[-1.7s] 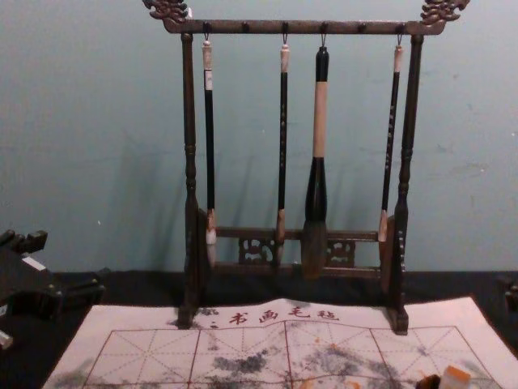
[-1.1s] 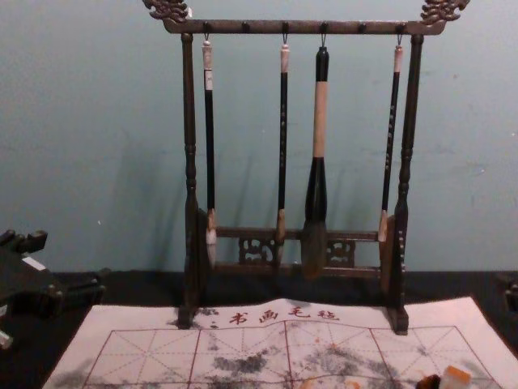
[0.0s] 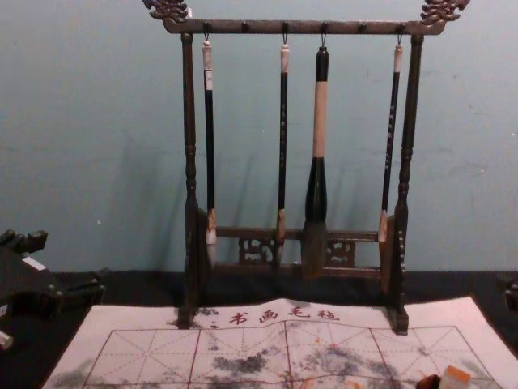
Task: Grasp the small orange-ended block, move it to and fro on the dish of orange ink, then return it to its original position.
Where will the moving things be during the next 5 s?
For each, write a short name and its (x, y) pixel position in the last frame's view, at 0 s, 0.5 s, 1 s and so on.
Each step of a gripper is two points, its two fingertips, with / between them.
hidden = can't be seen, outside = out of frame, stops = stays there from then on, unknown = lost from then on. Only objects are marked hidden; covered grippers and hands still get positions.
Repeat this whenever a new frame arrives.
right gripper: (499, 285)/(516, 301) (490, 283)/(516, 296) (482, 286)/(516, 298) (478, 312)/(516, 328) (474, 338)/(516, 359) (474, 348)/(516, 371) (473, 352)/(516, 379) (468, 357)/(506, 387) (463, 365)/(479, 387) (464, 369)/(456, 384) (465, 365)/(457, 381)

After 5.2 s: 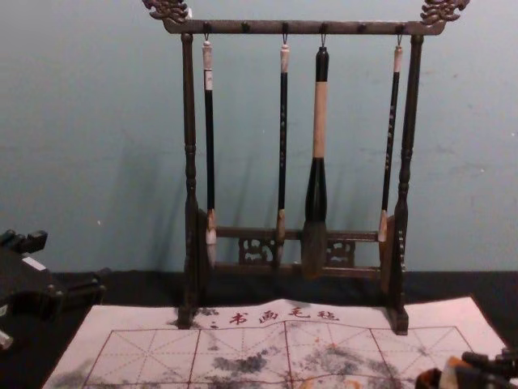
small orange-ended block: (451, 379) (450, 305) (389, 337) (343, 369) (330, 387) hidden hidden (316, 386) hidden hidden hidden
right gripper: (465, 361)/(458, 377) (474, 272)/(466, 289) (413, 301)/(405, 320) (361, 343)/(355, 359) (334, 382)/(330, 387) (322, 387)/(318, 387) (311, 387)/(308, 387) (320, 379)/(316, 387) (343, 383)/(340, 387) (348, 387)/(344, 387) (329, 387)/(325, 387)

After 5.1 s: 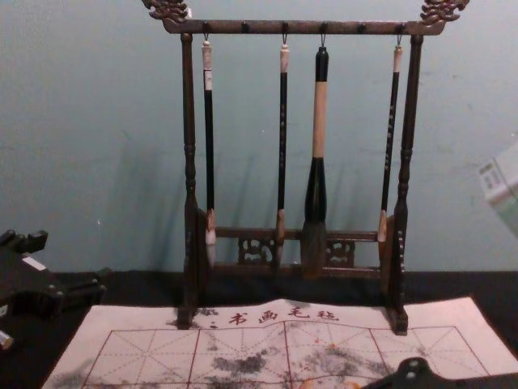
small orange-ended block: hidden hidden (308, 387) (334, 386) hidden hidden hidden (314, 385) hidden hidden hidden
right gripper: (324, 387)/(320, 387) (306, 387)/(302, 387) (311, 379)/(308, 387) (337, 376)/(334, 387) (344, 386)/(341, 387) (328, 387)/(323, 387) (319, 382)/(316, 387) (327, 378)/(324, 387) (338, 385)/(334, 387) (328, 387)/(324, 387) (319, 385)/(315, 387)

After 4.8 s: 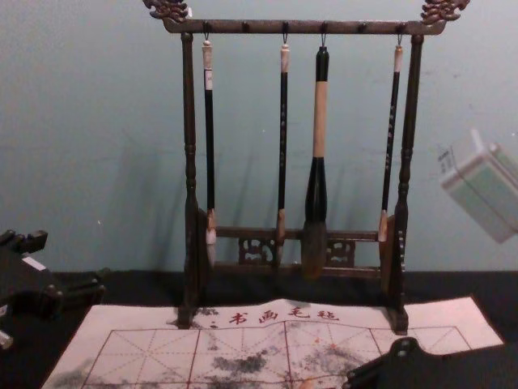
small orange-ended block: hidden hidden (329, 383) (343, 370) (400, 327) (437, 322) (451, 339) (452, 359) (451, 369) (449, 374) (447, 379)
right gripper: (316, 387)/(312, 387) (324, 379)/(320, 387) (333, 371)/(328, 387) (353, 338)/(346, 358) (412, 297)/(404, 311) (452, 292)/(444, 306) (467, 305)/(459, 321) (466, 324)/(459, 341) (463, 338)/(455, 355) (460, 348)/(452, 365) (457, 359)/(449, 376)

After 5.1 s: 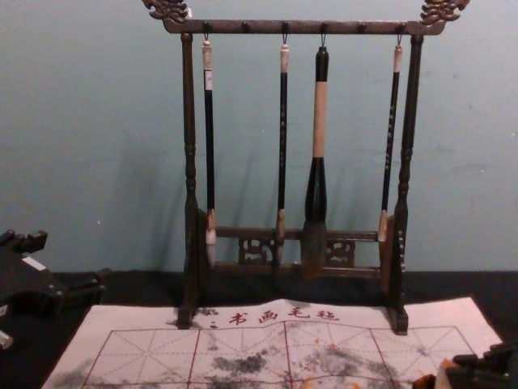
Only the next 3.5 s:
right gripper: (456, 361)/(448, 378) (461, 355)/(470, 381) (465, 350)/(491, 384) (465, 331)/(508, 360) (453, 258)/(506, 228) outside outside outside

